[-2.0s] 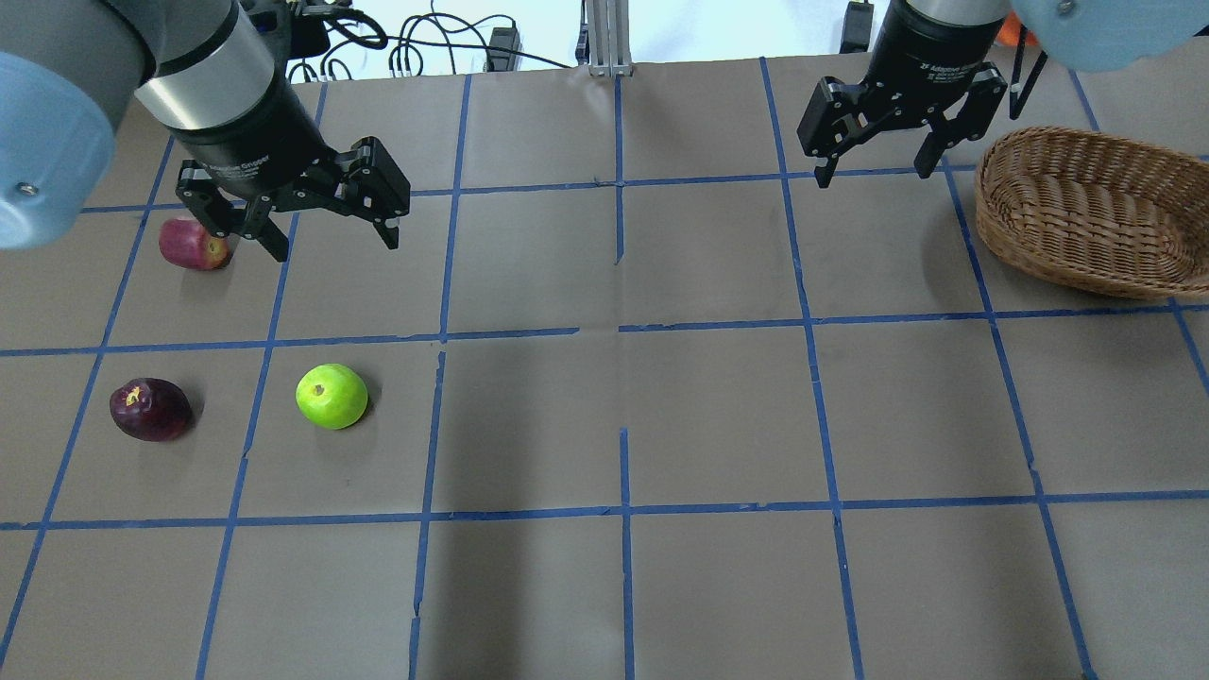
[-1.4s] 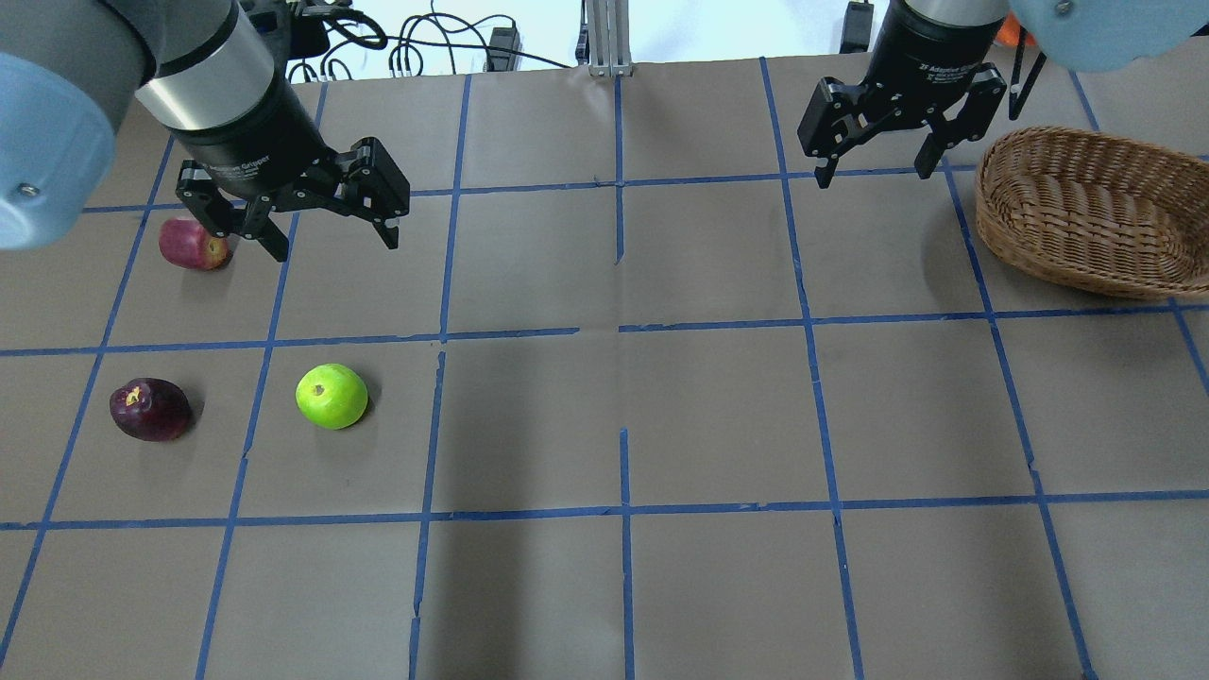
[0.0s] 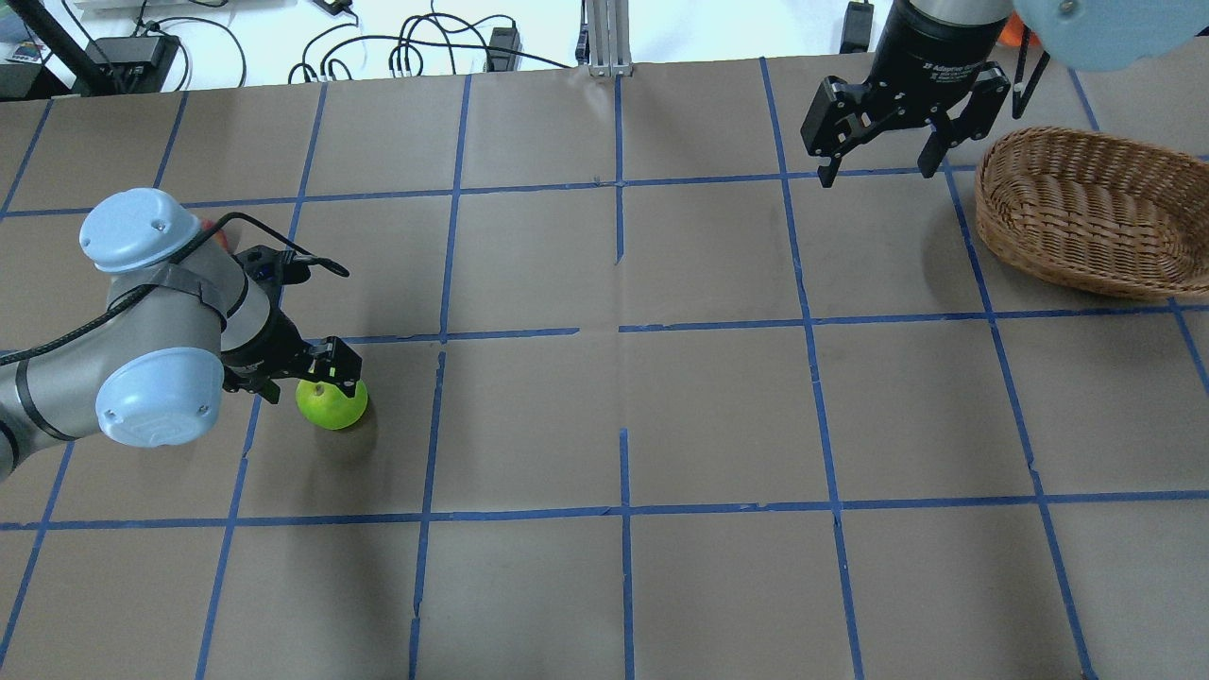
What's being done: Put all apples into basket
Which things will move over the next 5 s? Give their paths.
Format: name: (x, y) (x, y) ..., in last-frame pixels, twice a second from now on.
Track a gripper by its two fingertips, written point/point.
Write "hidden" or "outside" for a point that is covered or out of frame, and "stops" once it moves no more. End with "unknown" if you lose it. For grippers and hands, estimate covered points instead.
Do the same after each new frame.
green apple: (332, 397) (330, 397) (328, 391) (388, 339) (536, 310) (598, 328) (618, 329) stops
robot's left gripper: (282, 395)/(351, 389) (296, 395)/(361, 390) (300, 394)/(359, 388) (355, 338)/(413, 317) (519, 325)/(572, 294) (578, 344)/(629, 314) (569, 327)/(626, 291) (468, 293)/(530, 257) (285, 331)/(362, 321) (135, 340)/(208, 346) (103, 376)/(169, 386)
robot's right gripper: (827, 181)/(919, 172) (830, 182)/(922, 174) (831, 183)/(923, 175) (832, 184)/(923, 176) (832, 184)/(923, 177) (831, 185)/(923, 178) (827, 188)/(917, 182) (751, 218)/(837, 216) (621, 294)/(694, 292) (598, 317)/(665, 316) (587, 328)/(652, 329)

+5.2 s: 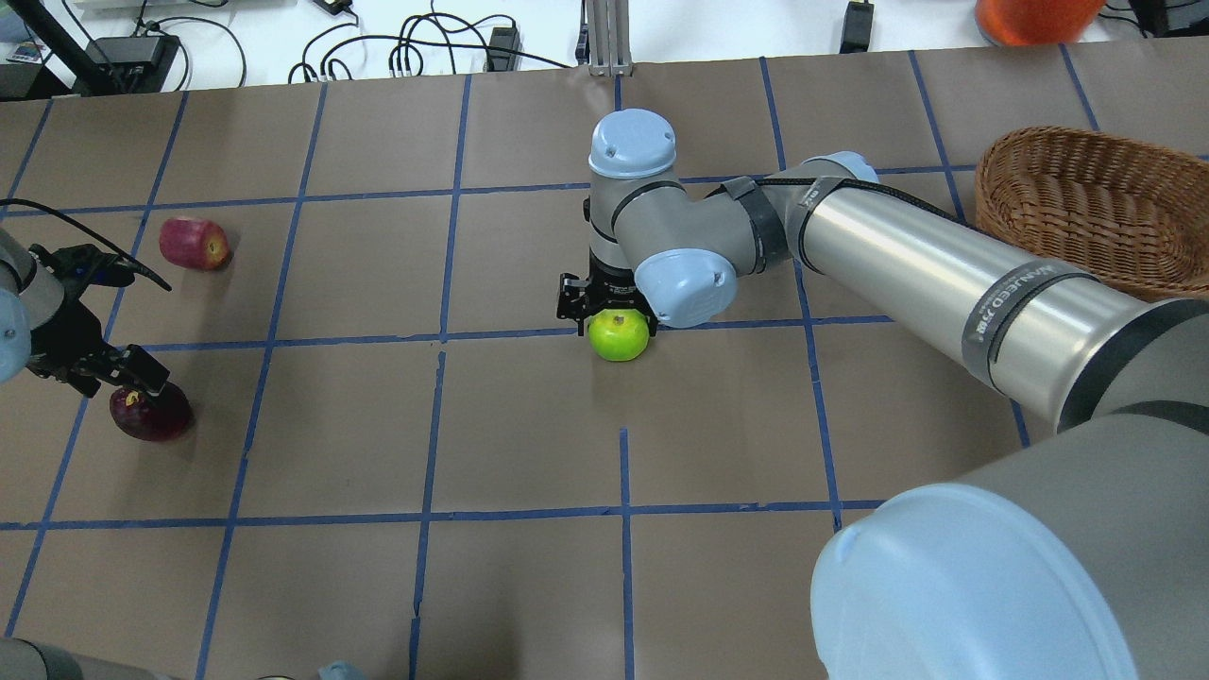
green apple: (618, 329) (626, 311) (793, 204) (1029, 181) (1113, 189) (1116, 192) (1102, 197) (1090, 200) stops
dark purple apple: (151, 408) (151, 408) (152, 406) (158, 382) (301, 319) (476, 313) (546, 325) (601, 334) stops
robot's left gripper: (99, 392)/(164, 400) (112, 413)/(174, 419) (125, 412)/(184, 417) (141, 390)/(192, 393) (275, 327)/(330, 314) (495, 330)/(547, 309) (572, 350)/(623, 331) (562, 333)/(622, 301) (472, 273)/(535, 236) (283, 243)/(354, 226) (170, 220)/(233, 224)
robot's right gripper: (585, 331)/(651, 332) (597, 316)/(654, 317) (748, 207)/(809, 200) (989, 190)/(1046, 173) (1092, 205)/(1135, 179) (1098, 192)/(1149, 161) (1039, 164)/(1094, 132) (937, 169)/(1000, 154) (798, 195)/(868, 186) (618, 274)/(692, 267) (559, 316)/(630, 312)

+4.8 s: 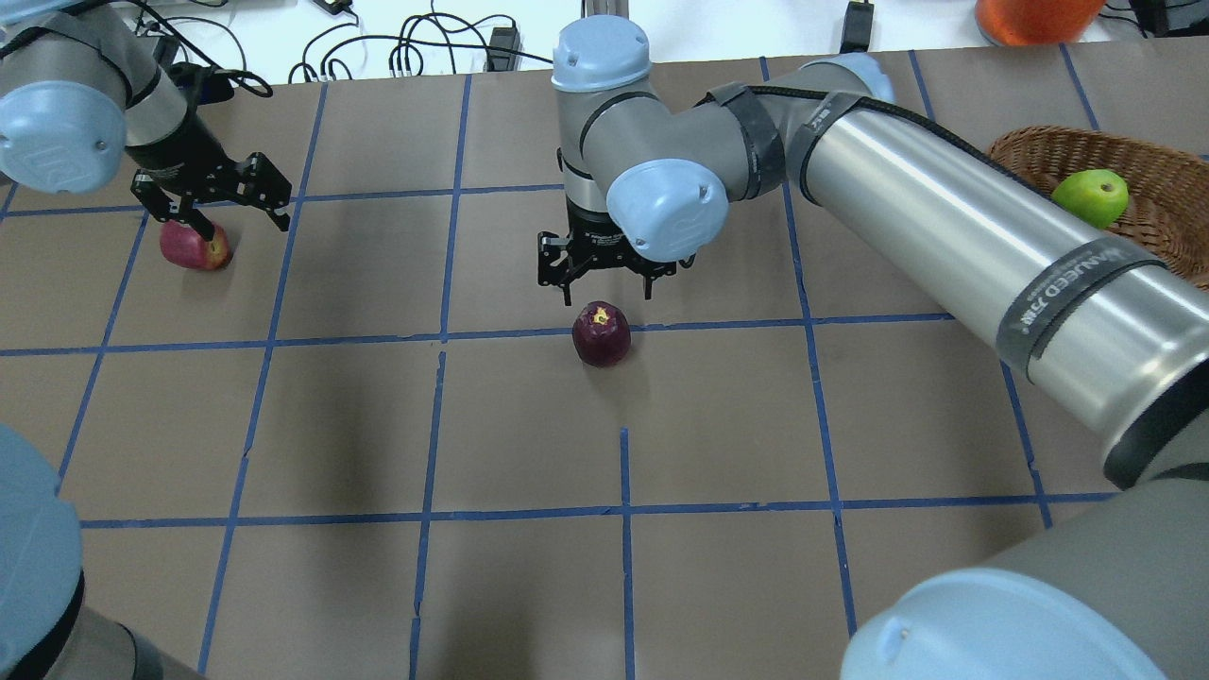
dark purple apple: (601, 334) (601, 334) (602, 332) (658, 304) (825, 250) (968, 210) (1070, 191) (1025, 184) (1028, 179) (1028, 179) hidden
red apple: (195, 244) (195, 244) (194, 244) (192, 245) (196, 249) (294, 263) (538, 295) (606, 321) (616, 314) stops
robot's left gripper: (212, 235)/(281, 227) (146, 218)/(205, 229) (163, 240)/(216, 251) (167, 239)/(211, 248) (176, 254)/(219, 250) (330, 261)/(375, 242) (519, 305)/(563, 283) (582, 330)/(626, 310) (580, 321)/(643, 292) (491, 305)/(568, 277) (316, 319)/(410, 305)
robot's right gripper: (572, 302)/(644, 297) (564, 328)/(632, 322) (575, 343)/(641, 338) (608, 301)/(661, 297) (858, 226)/(914, 212) (1062, 209)/(1109, 183) (1051, 200)/(1093, 174) (1045, 194)/(1095, 156) (986, 179)/(1048, 151) (824, 217)/(894, 197) (669, 262)/(742, 259)

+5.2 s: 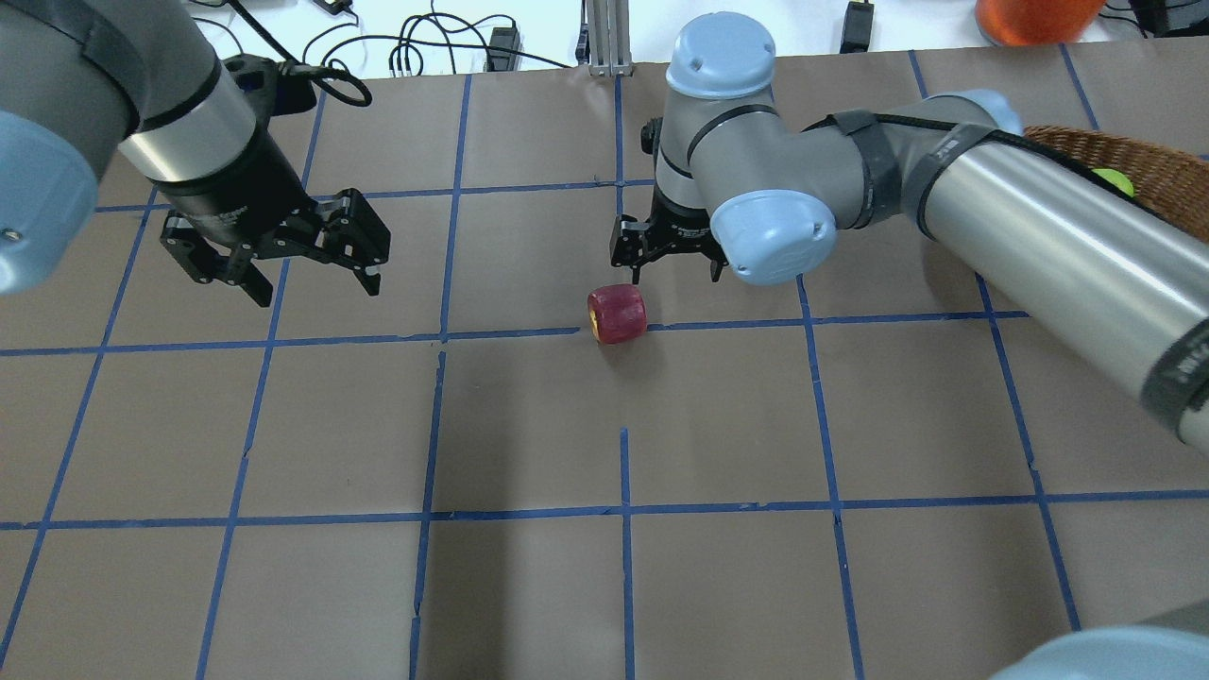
red apple: (616, 314) (616, 314) (616, 314) (630, 290) (860, 218) (1092, 171) (1169, 192) (1172, 214) (1175, 202) stops
robot's left gripper: (275, 299)/(373, 288) (243, 254)/(344, 245) (268, 238)/(366, 232) (283, 237)/(380, 228) stops
robot's right gripper: (638, 279)/(710, 278) (583, 321)/(651, 318) (590, 316)/(654, 310) (611, 283)/(659, 284) (814, 186)/(867, 186) (1060, 167)/(1108, 152) (1171, 177)/outside (1172, 183)/outside (1030, 148)/(1107, 128) (814, 211)/(911, 193) (790, 224)/(883, 205)

